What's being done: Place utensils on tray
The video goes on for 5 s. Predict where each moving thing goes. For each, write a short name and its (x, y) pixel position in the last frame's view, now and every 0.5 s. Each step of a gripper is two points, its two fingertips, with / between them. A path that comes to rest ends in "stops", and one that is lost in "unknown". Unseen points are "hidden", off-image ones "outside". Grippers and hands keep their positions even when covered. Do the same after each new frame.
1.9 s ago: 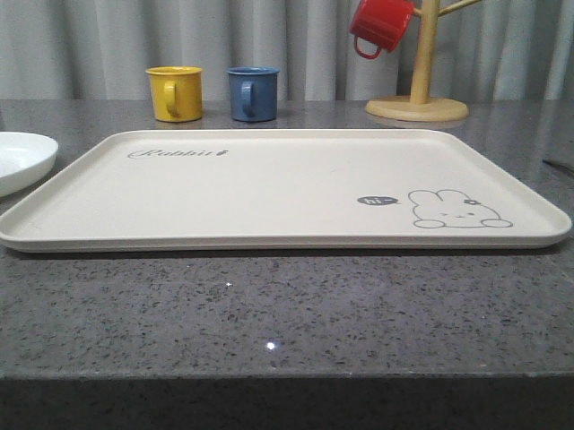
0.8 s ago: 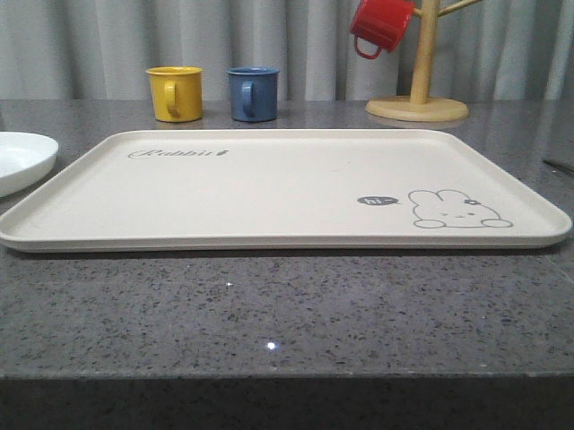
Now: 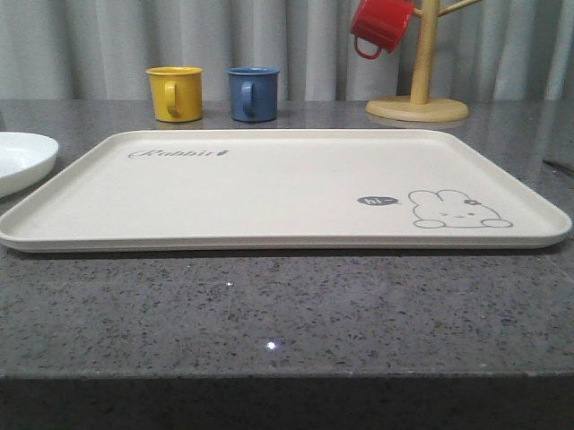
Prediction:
white round plate: (22, 162) (22, 162) (22, 162) (22, 162) (22, 162) (22, 162) (18, 137) (38, 39) (205, 119) (214, 158) (208, 170)
robot's left gripper: outside outside outside outside outside outside outside (36, 13)/(37, 14) (258, 90)/(258, 91) (251, 149)/(252, 150) (245, 170)/(252, 182)

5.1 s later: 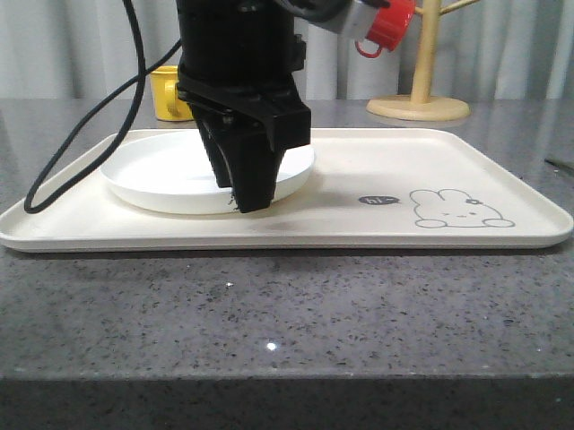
metal fork: (561, 167) (561, 167) (561, 167) (561, 167) (561, 167) (561, 167) (561, 167) (561, 167) (561, 167) (560, 167) (555, 150)
robot's left gripper: (242, 166)/(255, 186) (210, 35)/(214, 38) outside outside outside stops

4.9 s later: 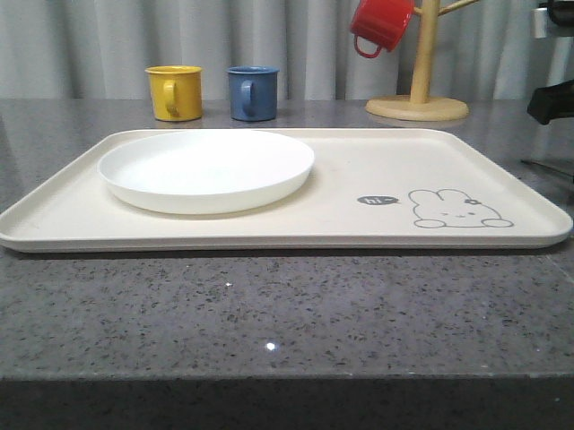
metal fork: (556, 168) (552, 94) (399, 138) (387, 154) (378, 170) (368, 186) stops
robot's right gripper: outside outside (378, 115)/(386, 116) (355, 159)/(363, 159) (348, 160)/(373, 161) (413, 67)/(450, 65) outside outside outside outside outside

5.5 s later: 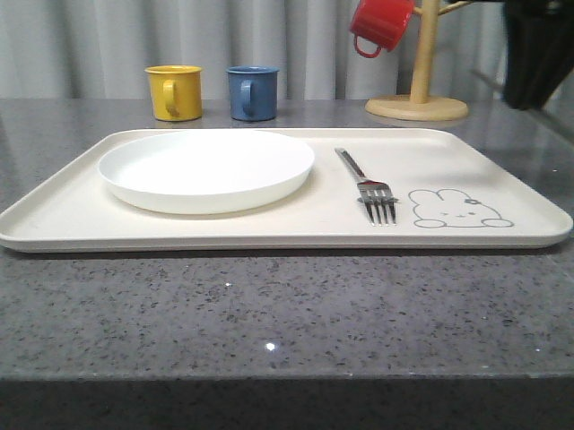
pair of metal chopsticks: (531, 109) (464, 155) (420, 185) stops
metal spoon: hidden hidden hidden hidden hidden hidden hidden hidden hidden (550, 81) (513, 164)
robot's right gripper: (519, 96)/(538, 97) (406, 154)/(422, 155) (405, 167)/(429, 168) (415, 94)/(461, 95) outside outside outside outside outside (541, 78)/(551, 78) (483, 139)/(492, 139)

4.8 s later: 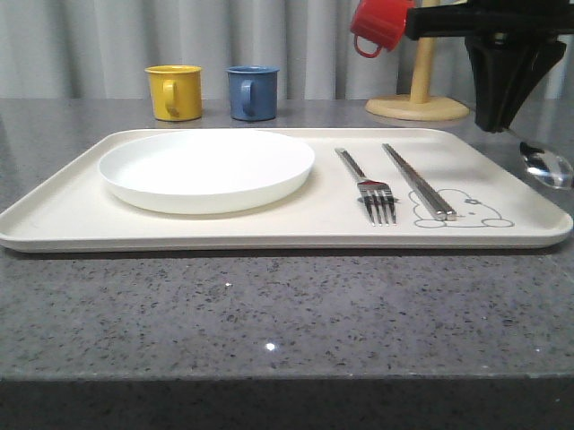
metal spoon: (525, 147) (491, 195) stops
robot's right gripper: (493, 117)/(502, 117) (469, 168)/(479, 168) (458, 166)/(483, 168) (450, 16)/(483, 19) outside outside outside stops

